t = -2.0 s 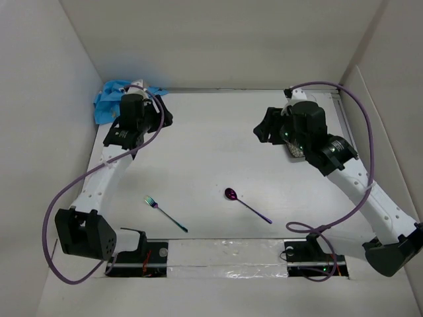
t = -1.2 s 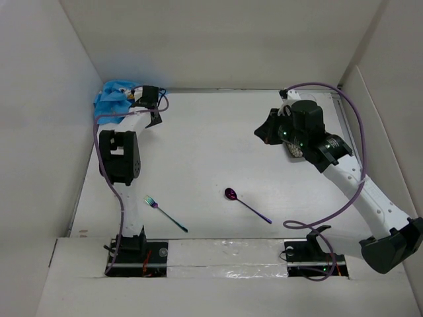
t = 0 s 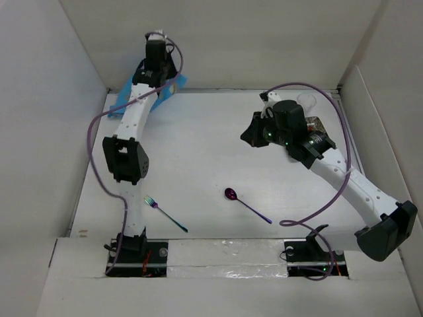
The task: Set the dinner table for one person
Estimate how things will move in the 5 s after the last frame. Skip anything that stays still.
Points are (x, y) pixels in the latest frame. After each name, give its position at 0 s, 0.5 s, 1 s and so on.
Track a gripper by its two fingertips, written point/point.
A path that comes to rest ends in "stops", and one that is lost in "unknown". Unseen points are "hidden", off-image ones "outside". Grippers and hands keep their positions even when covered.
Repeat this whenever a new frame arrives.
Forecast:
blue patterned placemat: (147, 92) (192, 100) (201, 139) (206, 153) (213, 140) (218, 125) (212, 134) (211, 134) (211, 135) (214, 140) (215, 141)
robot's left gripper: (171, 69)/(173, 68) (143, 33)/(145, 32) (162, 100)/(162, 99) (161, 91)/(162, 91) (160, 90)/(161, 89) (148, 125)/(156, 117) (136, 147)/(146, 140) (139, 163)/(150, 156) (138, 166)/(147, 161) (139, 172)/(147, 168) (143, 170)/(150, 166)
robot's right gripper: (241, 136)/(241, 136) (232, 127)/(244, 126) (236, 153)/(250, 154) (244, 159)/(248, 160) (250, 122)/(250, 122) (262, 114)/(273, 118) (276, 140)/(284, 145) (275, 156)/(283, 160) (275, 151)/(275, 151) (280, 173)/(280, 173) (279, 172)/(279, 172)

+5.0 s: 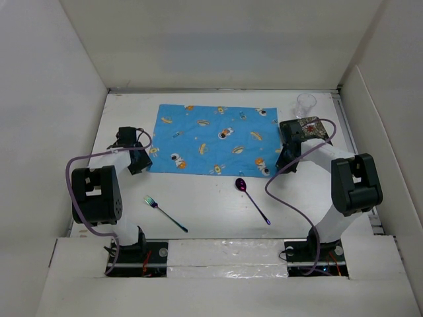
dark floral square plate: (306, 137) (306, 137) (306, 137) (306, 137) (306, 137) (305, 135) (302, 134) (290, 132) (211, 136) (211, 137) (212, 143)
robot's left gripper: (142, 170)/(149, 166) (149, 168)/(150, 168) (150, 177)/(152, 176) (146, 175)/(147, 174) (144, 166)/(151, 161) (156, 152)/(164, 149) (157, 152)/(163, 149) (162, 143)/(168, 140) (164, 130)/(170, 127) (164, 133)/(170, 131) (164, 136)/(169, 133)
robot's right gripper: (279, 172)/(279, 172) (279, 172)/(279, 172) (284, 175)/(284, 175) (279, 175)/(285, 178) (300, 146)/(307, 154) (310, 151)/(312, 160) (313, 151)/(313, 152) (304, 141)/(304, 142) (231, 136)/(232, 136) (229, 138)/(229, 138) (229, 144)/(231, 145)

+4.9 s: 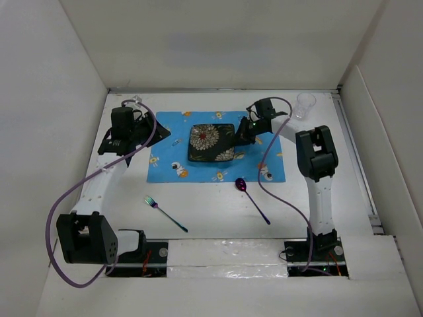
clear cup: (305, 106) (305, 106) (305, 106) (305, 106) (303, 109) (289, 101) (271, 109) (265, 114) stops
robot's left gripper: (164, 135)/(169, 133) (163, 136)/(169, 133) (162, 125)/(165, 123) (161, 129)/(166, 127) (162, 130)/(166, 128) (162, 128)/(167, 126) (162, 127)/(167, 125) (162, 130)/(167, 128) (161, 130)/(168, 127) (165, 126)/(169, 124) (164, 121)/(167, 119)
robot's right gripper: (230, 144)/(230, 145) (234, 139)/(241, 143) (312, 97)/(316, 102) (312, 106)/(319, 112) (314, 109)/(314, 109) (291, 95)/(291, 95) (271, 108)/(271, 108) (278, 111)/(278, 111) (276, 111)/(281, 113) (293, 105)/(295, 107) (256, 168)/(262, 169)

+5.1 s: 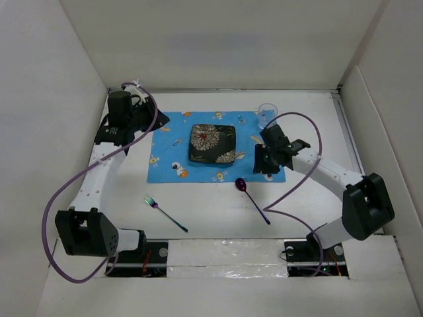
purple spoon: (251, 199) (251, 199) (251, 199) (251, 207) (252, 172) (247, 144) stops
robot's left gripper: (165, 120)/(169, 118) (166, 120)/(170, 119) (166, 121)/(170, 120) (166, 123)/(170, 121) (164, 123)/(168, 122) (163, 124)/(166, 123) (159, 130)/(162, 128) (184, 127)/(186, 127) (165, 198)/(169, 194) (158, 209)/(166, 201) (166, 214)/(175, 203)
robot's right gripper: (253, 172)/(260, 173) (246, 191)/(252, 191) (247, 199)/(253, 198) (250, 202)/(250, 202) (253, 168)/(253, 168) (249, 141)/(249, 141) (248, 143)/(252, 143) (253, 141)/(253, 141) (256, 167)/(258, 167) (257, 165)/(258, 165) (260, 153)/(263, 153)

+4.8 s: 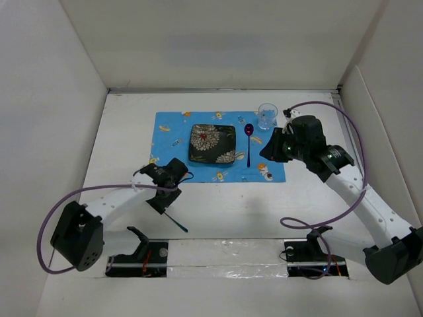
iridescent fork: (165, 213) (165, 213) (164, 213) (164, 213) (163, 212) (169, 166) (171, 143) (170, 149) (173, 146) stops
robot's left gripper: (163, 209)/(172, 199) (174, 217)/(183, 206) (158, 113)/(159, 111) (148, 110)/(153, 108) (139, 113)/(145, 110) (154, 112)/(162, 110) (167, 121)/(175, 120) (171, 125)/(179, 124) (172, 127)/(180, 127) (169, 127)/(180, 126) (155, 118)/(185, 112)
robot's right gripper: (260, 153)/(262, 153) (247, 161)/(247, 161) (188, 210)/(194, 207) (156, 214)/(162, 209) (162, 208)/(162, 208) (153, 154)/(153, 154) (174, 142)/(174, 142) (170, 142)/(170, 142) (174, 139)/(174, 139) (172, 137)/(177, 139) (176, 110)/(190, 113)

